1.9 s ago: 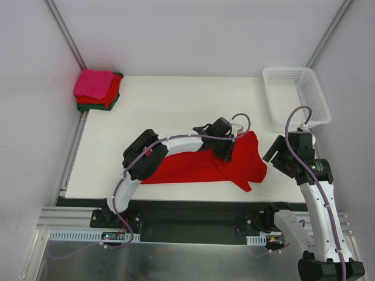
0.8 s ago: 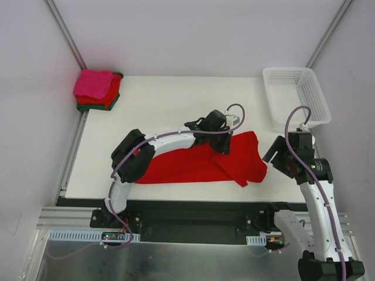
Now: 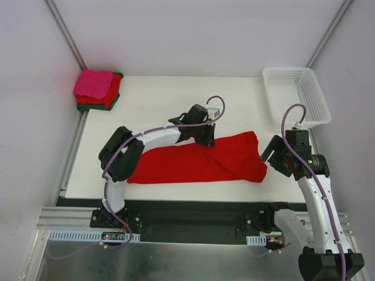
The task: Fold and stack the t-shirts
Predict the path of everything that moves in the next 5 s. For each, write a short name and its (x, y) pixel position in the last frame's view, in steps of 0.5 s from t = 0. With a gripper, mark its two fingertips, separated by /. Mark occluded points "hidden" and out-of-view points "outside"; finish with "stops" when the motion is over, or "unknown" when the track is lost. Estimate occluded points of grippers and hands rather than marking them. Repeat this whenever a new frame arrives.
robot's left gripper: (215, 146)/(216, 146) (210, 148)/(210, 148) (210, 147)/(210, 147) (210, 147)/(210, 147) (209, 147)/(209, 147) (208, 147)/(208, 147) (208, 147)/(208, 147) (207, 148)/(207, 148) (207, 149)/(207, 149) (208, 150)/(208, 150) (218, 160)/(218, 160)
robot's right gripper: (261, 158)/(276, 167) (247, 160)/(260, 169) (241, 161)/(248, 171) (237, 163)/(244, 172) (233, 165)/(239, 173) (233, 165)/(239, 172) (233, 164)/(237, 170) (233, 163)/(236, 167) (234, 165)/(234, 165) (241, 154)/(241, 154) (249, 153)/(249, 153)

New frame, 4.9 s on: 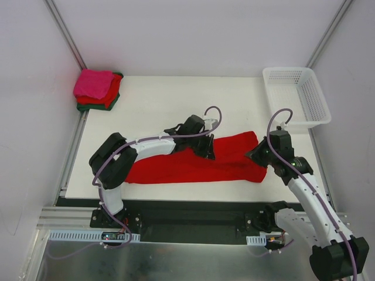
robot's left gripper: (216, 158)/(216, 158) (219, 161)/(219, 161) (218, 162)/(218, 162) (222, 170)/(222, 170) (222, 170)/(222, 170) (222, 169)/(222, 169) (216, 159)/(216, 159) (216, 159)/(216, 159) (215, 159)/(215, 159) (214, 156)/(214, 156) (213, 154)/(213, 154)
robot's right gripper: (247, 154)/(247, 154) (252, 152)/(252, 152) (253, 154)/(253, 154) (254, 155)/(254, 155) (249, 152)/(249, 152) (248, 148)/(248, 148) (249, 147)/(249, 147) (248, 147)/(248, 147) (246, 145)/(246, 145) stops

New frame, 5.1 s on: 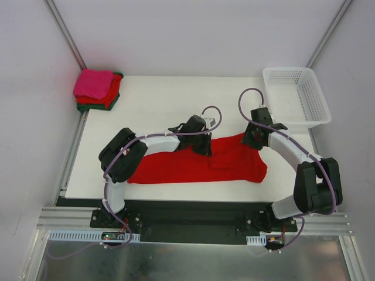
robot's left gripper: (212, 154)/(212, 155) (206, 149)/(221, 153) (206, 159)/(221, 166) (205, 171)/(221, 179) (206, 166)/(218, 172) (207, 165)/(219, 171) (211, 164)/(219, 168) (212, 164)/(219, 167) (212, 163)/(219, 167) (212, 163)/(220, 167) (215, 166)/(216, 166)
robot's right gripper: (243, 143)/(251, 146) (246, 138)/(257, 142) (247, 151)/(257, 155) (246, 157)/(254, 160) (246, 153)/(252, 156) (245, 155)/(250, 157) (246, 154)/(250, 156) (247, 155)/(250, 156) (246, 159)/(249, 160) (245, 162)/(248, 163) (247, 163)/(247, 163)

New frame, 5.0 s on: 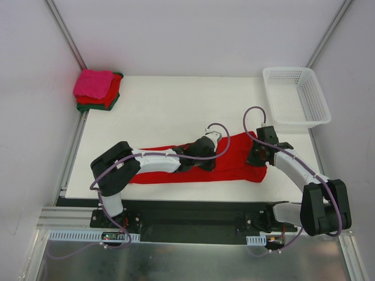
robot's left gripper: (215, 166)/(216, 166) (216, 167)/(217, 168) (215, 170)/(216, 171) (216, 171)/(217, 172) (214, 171)/(223, 175) (215, 161)/(215, 161) (196, 149)/(196, 150) (176, 157)/(176, 157) (166, 148)/(166, 149) (162, 139)/(162, 139) (156, 143)/(156, 143)
robot's right gripper: (247, 163)/(247, 163) (252, 162)/(252, 162) (255, 163)/(255, 163) (256, 164)/(256, 164) (258, 159)/(263, 161) (254, 160)/(254, 160) (239, 164)/(239, 164) (231, 160)/(231, 160) (227, 164)/(227, 164) (228, 164)/(228, 164) (228, 160)/(228, 160)

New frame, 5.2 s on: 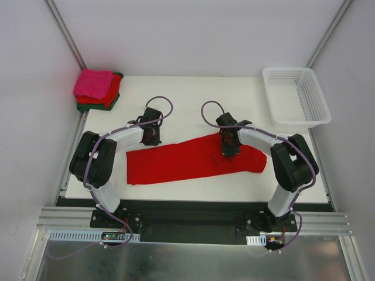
red t-shirt: (199, 159) (195, 154) (193, 153) (193, 153) (196, 156) (200, 158) (201, 159) (201, 159) (201, 159) (201, 159) (198, 158)
robot's left gripper: (156, 144)/(156, 144) (153, 149)/(153, 149) (152, 156)/(152, 156) (164, 166)/(165, 166) (171, 174)/(171, 174) (189, 182)/(189, 182) (164, 165)/(164, 165) (181, 143)/(182, 143) (217, 135)/(217, 135) (221, 136)/(221, 136) (210, 126)/(210, 127)
robot's right gripper: (228, 156)/(228, 156) (225, 147)/(225, 147) (222, 141)/(222, 141) (221, 137)/(221, 137) (221, 136)/(221, 136) (220, 136)/(220, 136) (223, 134)/(223, 134) (235, 121)/(250, 122) (247, 148)/(263, 149) (251, 152)/(267, 155) (251, 153)/(268, 156)

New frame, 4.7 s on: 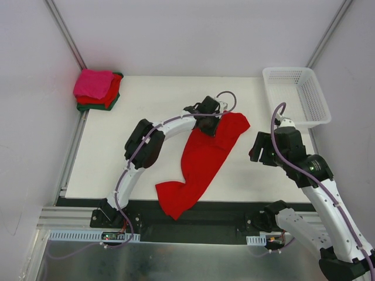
red t-shirt: (201, 159) (197, 156) (195, 154) (195, 154) (195, 154) (195, 154) (193, 153) (189, 149) (183, 145) (178, 141) (175, 139)
robot's left gripper: (215, 135)/(215, 136) (203, 120)/(204, 120) (196, 116)/(197, 116) (182, 108)/(182, 108) (194, 102)/(194, 102) (210, 123)/(210, 123) (206, 124)/(206, 125) (198, 119)/(198, 119) (183, 112)/(184, 112) (174, 110)/(174, 110) (172, 108)/(172, 108)

